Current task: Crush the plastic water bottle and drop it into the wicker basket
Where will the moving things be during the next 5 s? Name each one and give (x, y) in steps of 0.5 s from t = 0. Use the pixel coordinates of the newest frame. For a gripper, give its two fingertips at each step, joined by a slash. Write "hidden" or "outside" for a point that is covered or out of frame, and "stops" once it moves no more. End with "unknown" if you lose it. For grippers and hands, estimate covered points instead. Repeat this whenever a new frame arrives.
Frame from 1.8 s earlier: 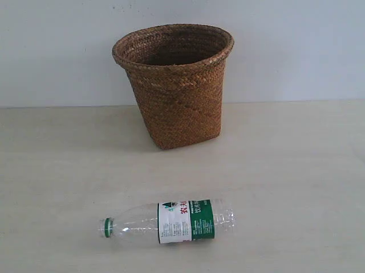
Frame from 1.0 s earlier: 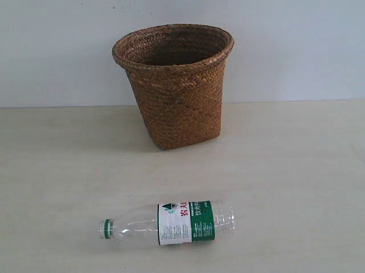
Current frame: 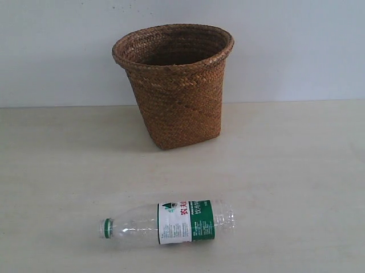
clear plastic water bottle: (171, 224) (171, 224) (171, 224) (171, 224) (172, 225) (174, 228) (174, 219) (174, 212) stops
robot's left gripper: outside (59, 142)/(60, 145) (101, 175)/(91, 207) (112, 202)/(101, 240) (124, 204)/(115, 242) (122, 222)/(117, 240) (120, 225)/(118, 243) (120, 221)/(119, 238) stops
robot's right gripper: outside (284, 113)/(284, 113) (228, 167)/(228, 167) (223, 180)/(223, 180) (221, 179)/(221, 179) (214, 182)/(214, 182) (183, 193)/(183, 193) (165, 194)/(165, 194) (163, 207)/(163, 207) (164, 223)/(164, 223) (164, 215)/(164, 215)

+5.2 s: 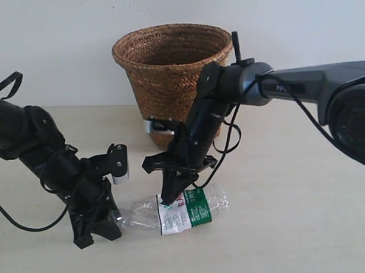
clear plastic water bottle: (172, 213) (172, 214) (173, 212) (170, 205) (169, 205) (169, 205) (169, 201) (178, 181) (173, 66) hidden hidden
robot's left gripper: (118, 221)/(117, 238) (117, 222)/(117, 238) (118, 222)/(118, 238) (118, 213)/(119, 229) (118, 212)/(119, 228) (118, 212)/(119, 228) (118, 211)/(119, 227) (121, 200)/(120, 217) (132, 106)/(134, 121) (133, 20)/(158, 44) (69, 88)/(70, 89)
robot's right gripper: (165, 198)/(165, 198) (191, 189)/(191, 189) (194, 183)/(194, 183) (183, 186)/(183, 186) (191, 200)/(191, 200) (192, 203)/(192, 203) (190, 171)/(191, 171) (268, 148)/(268, 148) (320, 151)/(320, 151) (301, 147)/(302, 147) outside

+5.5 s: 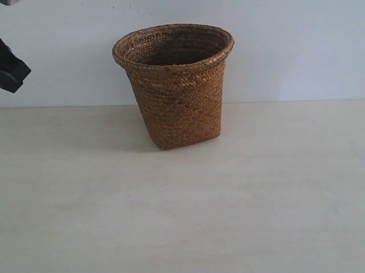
robot's left gripper: (14, 85)/(16, 86) outside outside outside outside outside outside outside outside stops

